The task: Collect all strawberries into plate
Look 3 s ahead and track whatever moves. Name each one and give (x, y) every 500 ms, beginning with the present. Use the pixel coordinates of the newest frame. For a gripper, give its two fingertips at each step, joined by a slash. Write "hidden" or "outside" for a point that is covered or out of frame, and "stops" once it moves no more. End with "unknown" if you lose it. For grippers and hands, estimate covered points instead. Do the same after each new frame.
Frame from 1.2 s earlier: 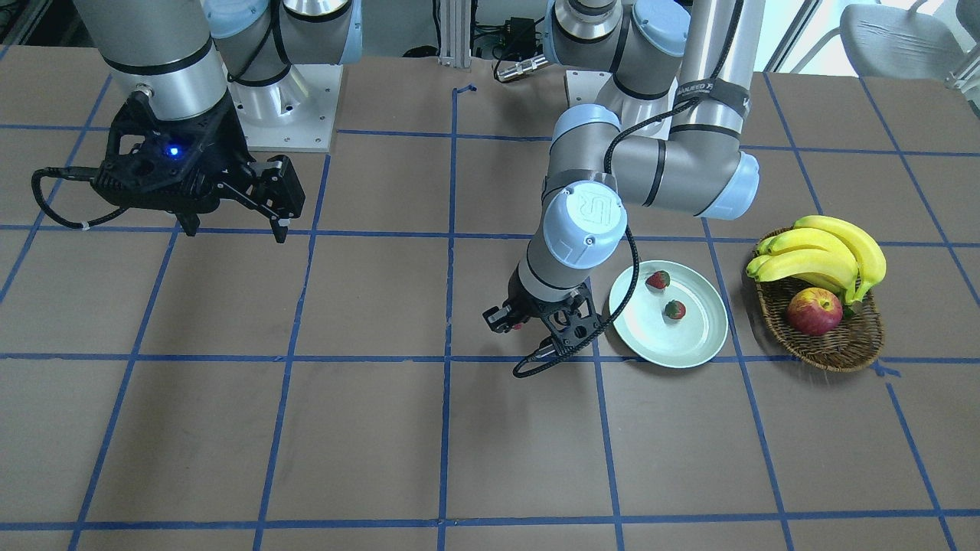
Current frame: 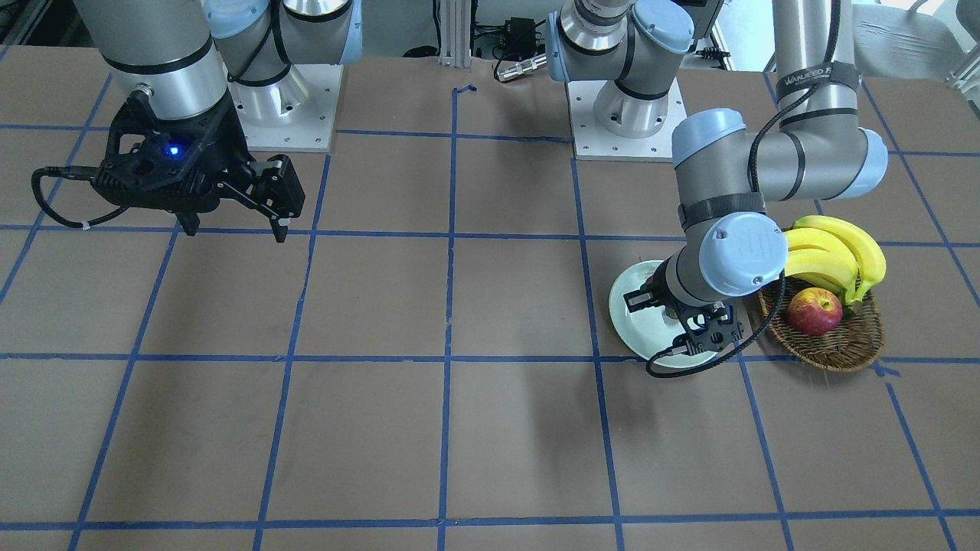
robot's left gripper: (662, 295)/(644, 301) (692, 295)/(641, 313) (688, 295)/(628, 309) (698, 252)/(630, 256) (720, 231)/(647, 225) (727, 218)/(654, 215) (714, 229)/(643, 226)

